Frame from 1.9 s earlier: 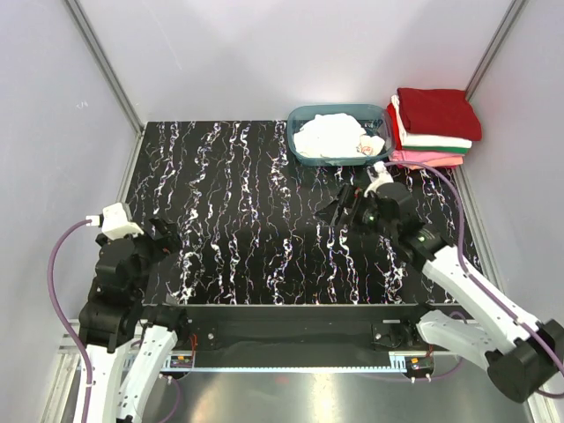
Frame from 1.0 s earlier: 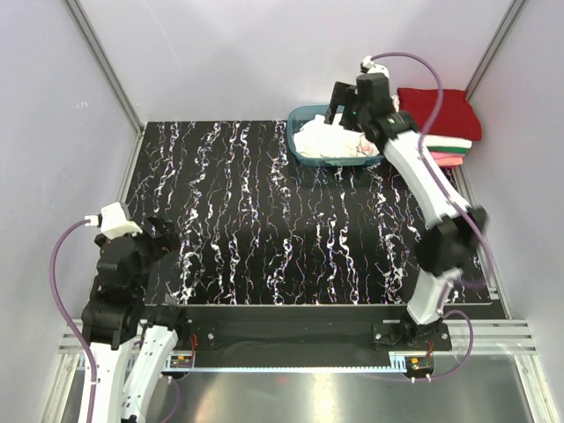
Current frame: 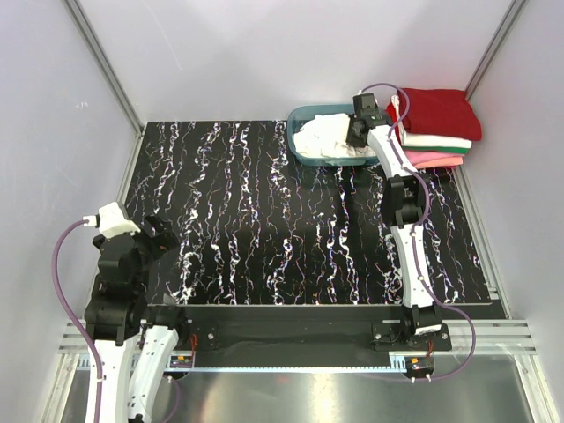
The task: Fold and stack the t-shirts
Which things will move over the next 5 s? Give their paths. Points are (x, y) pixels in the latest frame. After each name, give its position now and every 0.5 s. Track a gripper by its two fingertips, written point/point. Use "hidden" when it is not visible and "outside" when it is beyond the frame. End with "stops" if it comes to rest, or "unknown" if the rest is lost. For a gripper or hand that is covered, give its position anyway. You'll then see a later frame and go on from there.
white t-shirt with red logo: (334, 137) (323, 132) (320, 214) (288, 278) (288, 278) (287, 278) (288, 277) (294, 274) (293, 276) (293, 275) (300, 268)
robot's left gripper: (135, 237)/(167, 222) (133, 238)/(166, 222) (133, 238)/(166, 222) (194, 235)/(224, 233) (227, 267)/(249, 265) (237, 295)/(258, 295) (232, 301)/(253, 299) (225, 299)/(250, 297) (220, 270)/(242, 267) (240, 264)/(250, 263) (239, 235)/(239, 235)
robot's right gripper: (350, 145)/(352, 145) (314, 95)/(314, 95) (376, 95)/(409, 106) (367, 205)/(397, 220) (338, 280)/(362, 289) (351, 296)/(365, 305) (350, 291)/(350, 291) (376, 215)/(376, 215) (379, 235)/(379, 235) (385, 237)/(385, 237) (399, 208)/(399, 208)

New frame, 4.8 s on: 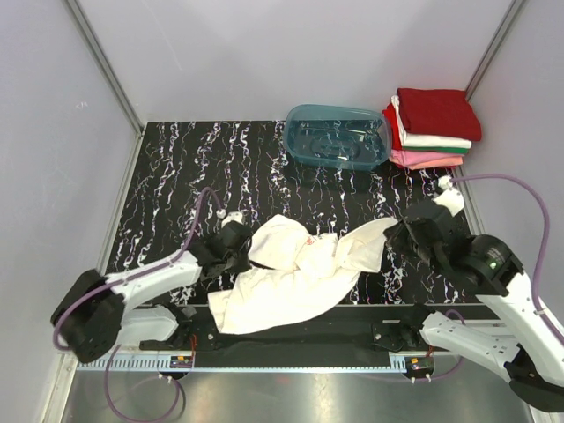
white t-shirt with red logo: (295, 274) (310, 254) (325, 239) (288, 242) (286, 237) (287, 234) stops
robot's left gripper: (248, 262)/(248, 262) (152, 188)/(153, 188) (75, 203)/(76, 203) (166, 134)/(166, 134) (178, 175)/(207, 168) (172, 192)/(202, 184) (179, 227)/(208, 220) (180, 223)/(208, 216) (181, 224)/(209, 217) (181, 226)/(209, 218) (192, 232)/(219, 221)
robot's right gripper: (387, 231)/(387, 231) (460, 169)/(460, 169) (535, 159)/(535, 159) (350, 95)/(350, 95) (348, 150)/(376, 147) (362, 117)/(396, 124) (320, 145)/(346, 147) (326, 134)/(349, 138) (340, 101)/(361, 108) (348, 42)/(373, 48) (378, 109)/(403, 126)

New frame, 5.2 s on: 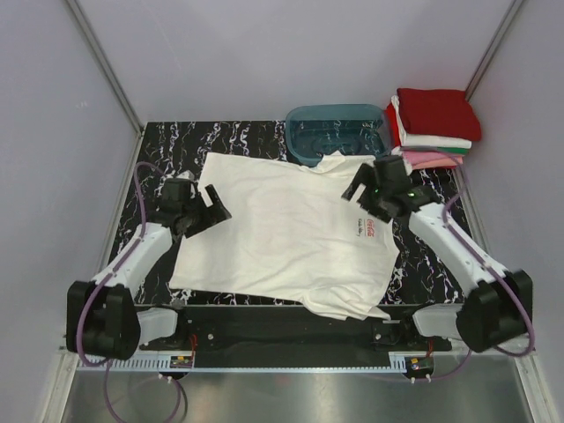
white t-shirt with red logo: (288, 230) (288, 230) (294, 249) (294, 250) (295, 251) (296, 255) (295, 262) stops
robot's left gripper: (206, 226)/(230, 215) (227, 234)/(250, 223) (226, 274)/(248, 262) (223, 255)/(250, 244) (221, 237)/(246, 226) (222, 243)/(245, 233) (224, 258)/(247, 248) (212, 231)/(241, 224) (198, 233)/(228, 231) stops
robot's right gripper: (345, 194)/(369, 209) (335, 242)/(360, 255) (342, 262)/(366, 279) (338, 231)/(364, 247) (332, 215)/(357, 225) (335, 229)/(357, 244) (336, 256)/(360, 273) (349, 214)/(372, 229) (343, 210)/(357, 217) (343, 205)/(354, 210) (348, 204)/(350, 205)

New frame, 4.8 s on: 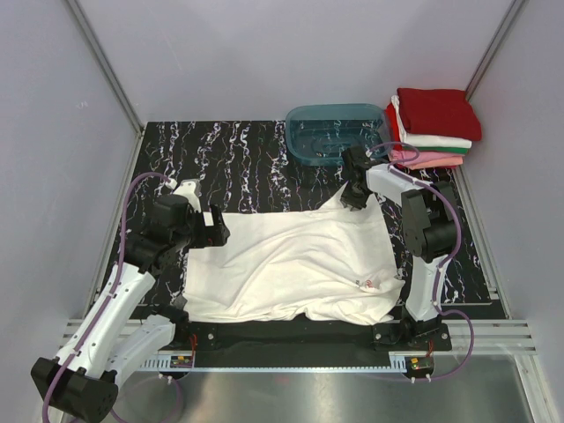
translucent teal plastic bin: (338, 135) (338, 135) (336, 133) (336, 134) (336, 134) (336, 134) (334, 131) (333, 135) (333, 135) (331, 133) (326, 137)
robot's right gripper: (347, 206)/(352, 209) (342, 193)/(342, 193) (317, 172)/(330, 179) (323, 153)/(338, 161) (333, 191)/(333, 191) (327, 183)/(327, 183) (309, 179)/(309, 179) (312, 163)/(327, 170) (334, 159)/(358, 168) (337, 155)/(359, 166) (342, 150)/(361, 162)

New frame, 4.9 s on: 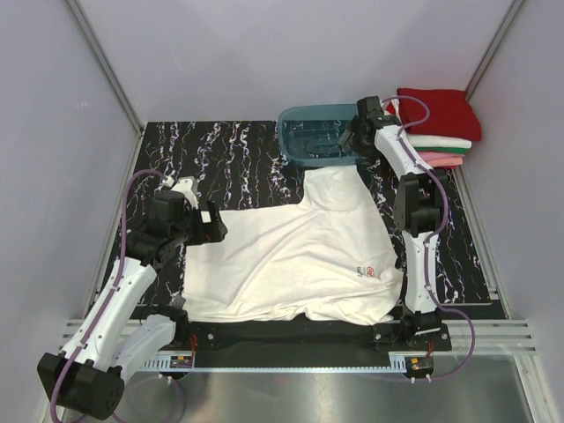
white t-shirt with red logo: (297, 256) (297, 256) (299, 258) (298, 258) (298, 258) (298, 257) (298, 256) (297, 253) (298, 238) (303, 212) (301, 209)
translucent teal plastic bin: (330, 135) (302, 151) (198, 179) (186, 181) (176, 183) (163, 184) (147, 184) (136, 183) stops
robot's left gripper: (196, 231)/(226, 229) (197, 231)/(226, 228) (196, 231)/(226, 228) (206, 228)/(235, 224) (251, 186)/(277, 182) (197, 204)/(223, 197) (192, 216)/(220, 210) (195, 246)/(222, 238) (206, 209)/(229, 202) (212, 163)/(235, 155) (198, 151)/(225, 141)
robot's right gripper: (342, 149)/(362, 162) (340, 151)/(340, 151) (224, 162)/(241, 167) (268, 137)/(290, 147) (314, 157)/(338, 168) (316, 173)/(340, 183) (320, 204)/(344, 213) (320, 207)/(345, 214) (322, 177)/(346, 185) (333, 141)/(352, 156) (337, 147)/(357, 162)

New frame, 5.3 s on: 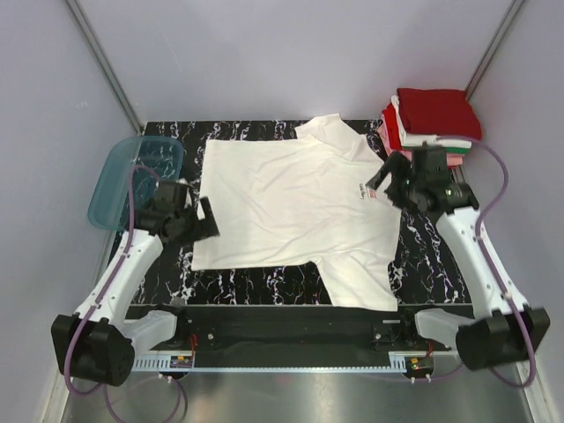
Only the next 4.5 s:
white t-shirt with red logo: (301, 209) (301, 209) (300, 209) (299, 209) (298, 209) (298, 210) (300, 210) (301, 197) (299, 191) (296, 184)
robot's left gripper: (189, 242)/(218, 232) (196, 272)/(221, 255) (205, 256)/(208, 254) (197, 257)/(197, 256) (195, 257)/(195, 257) (197, 256)/(198, 256) (206, 251)/(206, 250) (203, 225)/(203, 225) (203, 204)/(203, 204) (201, 204)/(202, 204)
robot's right gripper: (368, 185)/(393, 203) (356, 238)/(382, 255) (361, 269)/(390, 284) (345, 297)/(372, 306) (339, 297)/(361, 304) (346, 302)/(346, 302) (353, 287)/(353, 287) (355, 229)/(355, 229) (349, 176)/(349, 176) (339, 163)/(339, 163)

